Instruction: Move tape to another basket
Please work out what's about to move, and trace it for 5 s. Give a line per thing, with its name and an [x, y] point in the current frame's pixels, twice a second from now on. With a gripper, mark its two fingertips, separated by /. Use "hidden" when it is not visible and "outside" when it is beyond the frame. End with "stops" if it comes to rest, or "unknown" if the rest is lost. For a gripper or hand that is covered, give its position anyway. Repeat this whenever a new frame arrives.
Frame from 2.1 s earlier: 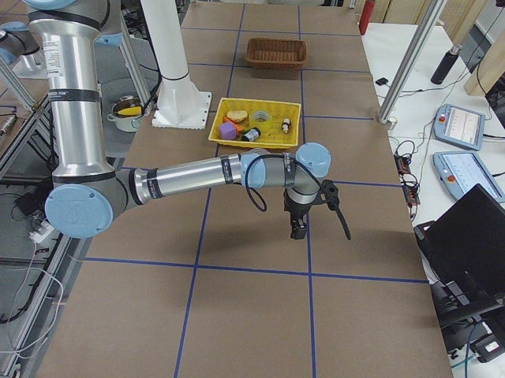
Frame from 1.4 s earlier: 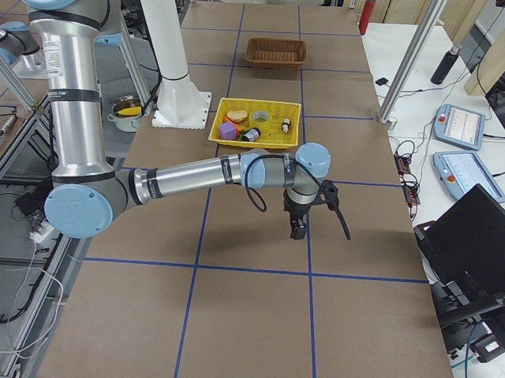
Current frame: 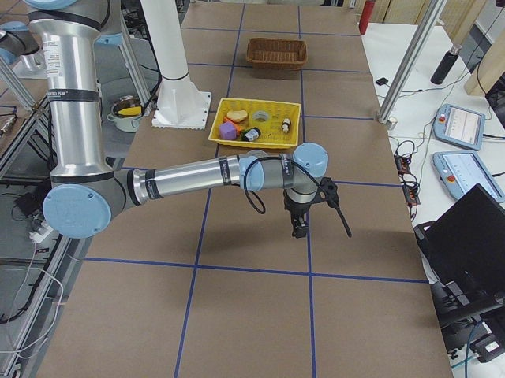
robot's left gripper: outside/[287, 1] outside/[285, 3] outside/[288, 5] outside/[290, 4] outside/[289, 4] [291, 2]/[289, 7] [290, 6]/[289, 11] stops
robot's right gripper: [288, 210]/[295, 234] [287, 210]/[295, 234] [287, 210]/[295, 234] [287, 210]/[295, 234] [286, 186]/[296, 207] [282, 150]/[291, 169] [268, 122]/[276, 135] [261, 112]/[270, 123] [262, 116]/[271, 126] [261, 119]/[270, 129] [261, 124]/[264, 127]

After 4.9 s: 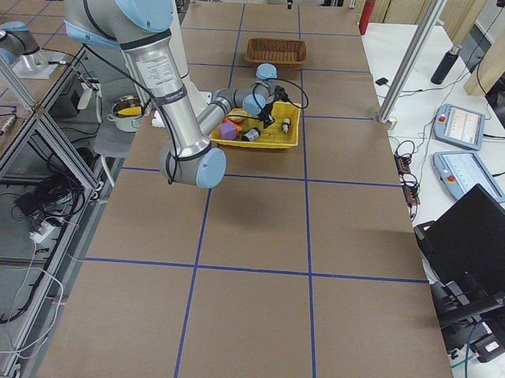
yellow tape roll: [260, 118] [264, 101] [268, 83] [272, 65] [271, 61] [269, 57] [267, 54] [262, 48] [258, 42] [256, 39] [256, 38]
robot's left gripper: [289, 7]/[288, 12] [288, 8]/[287, 12] [289, 10]/[288, 13] [298, 15]/[297, 16] [300, 20]/[299, 19] [298, 29]/[297, 25] [286, 36]/[292, 25] [274, 41]/[282, 26] [267, 35]/[277, 19] [260, 35]/[271, 20] [257, 36]/[267, 21]
robot's right gripper: [260, 123]/[265, 128] [267, 112]/[269, 115] [272, 94]/[272, 99] [269, 77]/[268, 82] [264, 69]/[263, 73] [264, 68]/[263, 72] [265, 63]/[264, 67] [261, 54]/[259, 58] [254, 49]/[253, 53] stops

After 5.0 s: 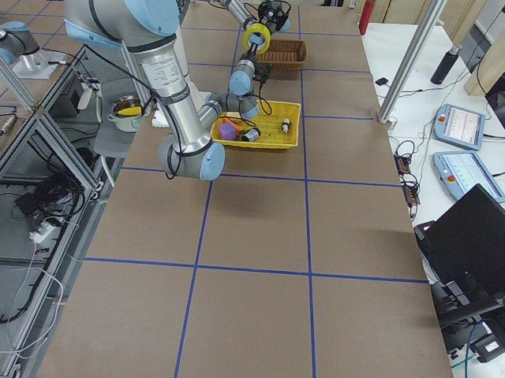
yellow tape roll: [256, 38] [256, 37] [256, 35] [256, 34] [272, 30] [289, 26] [299, 23] [305, 20] [309, 19] [299, 28] [288, 38]
robot's left gripper: [257, 36]/[267, 21] [258, 34]/[265, 23] [260, 32]/[263, 27] [260, 30]/[262, 25] [274, 25]/[276, 21] [292, 26]/[293, 23] [301, 20]/[302, 18] [302, 23]/[303, 22] [307, 23]/[306, 23] [295, 28]/[295, 29] [283, 44]/[282, 45]
robot's right gripper: [254, 47]/[252, 51] [254, 47]/[253, 51] [256, 45]/[253, 54] [262, 44]/[255, 61] [271, 67]/[268, 86] [278, 105]/[277, 126] [294, 143]/[297, 165] [298, 171]/[304, 193] [299, 178]/[305, 200] [299, 183]/[305, 205] [298, 192]/[303, 215]

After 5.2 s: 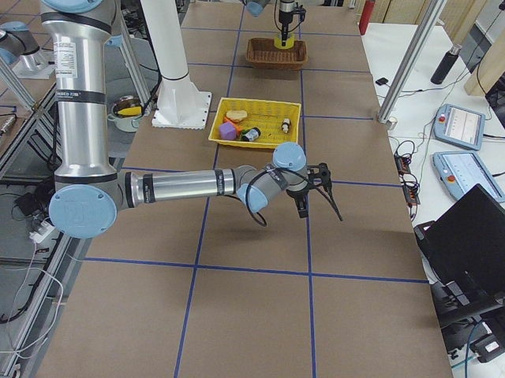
yellow tape roll: [284, 42] [283, 47] [283, 50] [283, 53] stops
robot's left gripper: [282, 46]/[282, 48] [281, 51]/[281, 53] [282, 56]/[282, 58] [281, 57]/[281, 59] [286, 46]/[285, 53] [296, 23]/[294, 30] [295, 6]/[293, 13] outside/[294, 2] outside/[291, 4] stops
robot's right gripper: [299, 190]/[304, 213] [294, 189]/[302, 211] [293, 187]/[301, 209] [292, 187]/[301, 209] [293, 186]/[302, 208] [294, 186]/[303, 208] [299, 188]/[307, 211] [299, 194]/[306, 217] [297, 197]/[304, 221] [291, 204]/[297, 229] [278, 215]/[282, 240]

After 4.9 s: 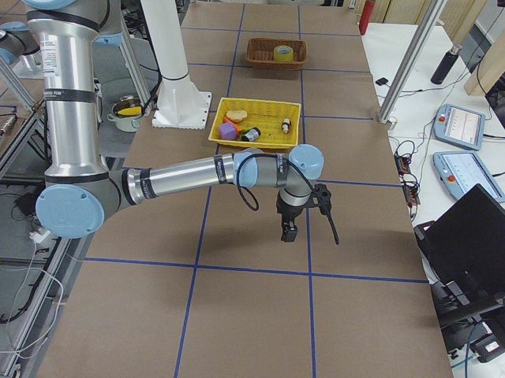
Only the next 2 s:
robot's right gripper: [280, 213]/[285, 238] [274, 221]/[278, 246] [274, 227]/[279, 253] stops

